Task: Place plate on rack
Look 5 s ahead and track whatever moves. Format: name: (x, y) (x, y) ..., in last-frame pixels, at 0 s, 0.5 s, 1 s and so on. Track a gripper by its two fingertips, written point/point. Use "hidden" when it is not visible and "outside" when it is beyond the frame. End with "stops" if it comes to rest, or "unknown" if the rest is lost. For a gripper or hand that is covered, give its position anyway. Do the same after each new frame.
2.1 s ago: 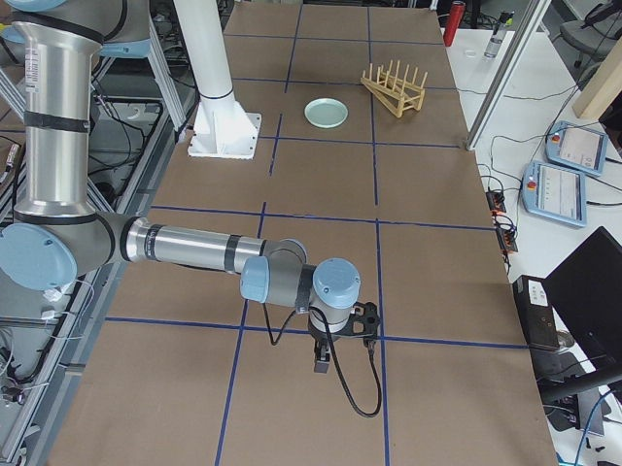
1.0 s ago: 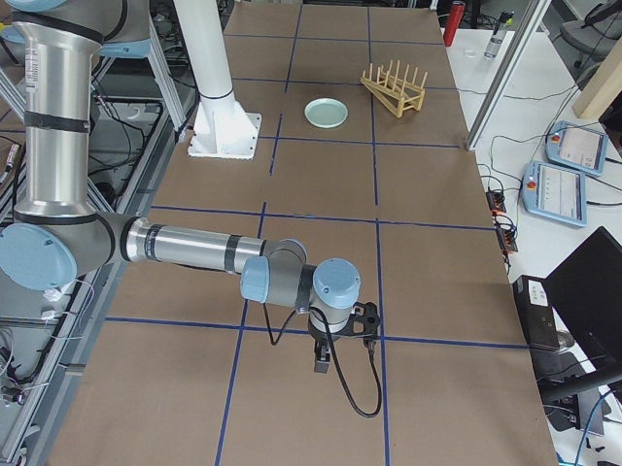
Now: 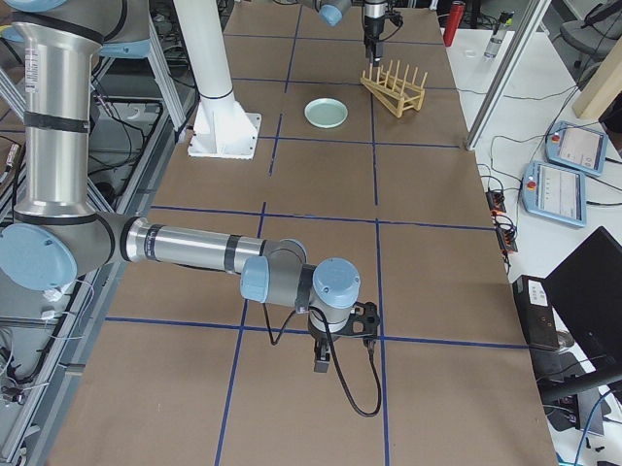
pale green plate: (326, 113) (326, 113) (326, 113) (326, 113) (326, 113) (325, 112) (343, 91) (366, 65) (389, 39) (412, 30) (420, 34)
robot's left gripper: (367, 63)/(373, 71) (351, 101)/(359, 114) (332, 118)/(338, 132) (327, 126)/(330, 134) (328, 129)/(329, 131) (330, 128)/(330, 130) (333, 125)/(333, 126) (355, 91)/(356, 91) (396, 35)/(396, 35) (419, 18)/(419, 17) (432, 20)/(432, 19)

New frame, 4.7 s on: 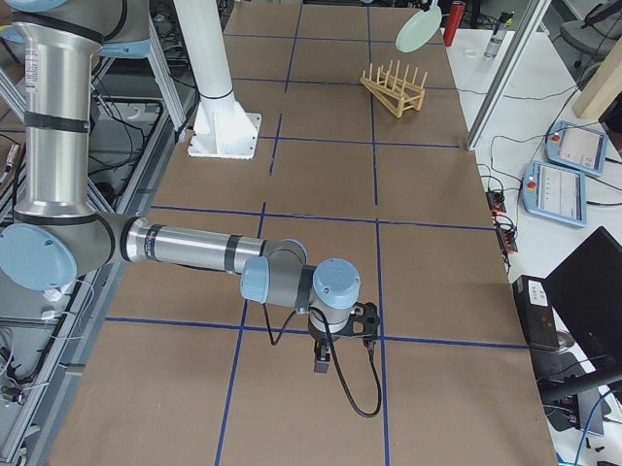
pale green plate: (419, 29) (420, 36) (422, 43) (424, 49) (418, 57) (412, 65) (409, 72) stops
robot's left gripper: (425, 17)/(425, 17) (430, 21)/(430, 20) (428, 26)/(429, 25) (425, 37)/(426, 36) (421, 48)/(421, 47) (413, 56)/(413, 56) (410, 60)/(411, 58) (409, 60)/(415, 51) (396, 56)/(404, 52) (387, 31)/(390, 38) (374, 3)/(369, 13)

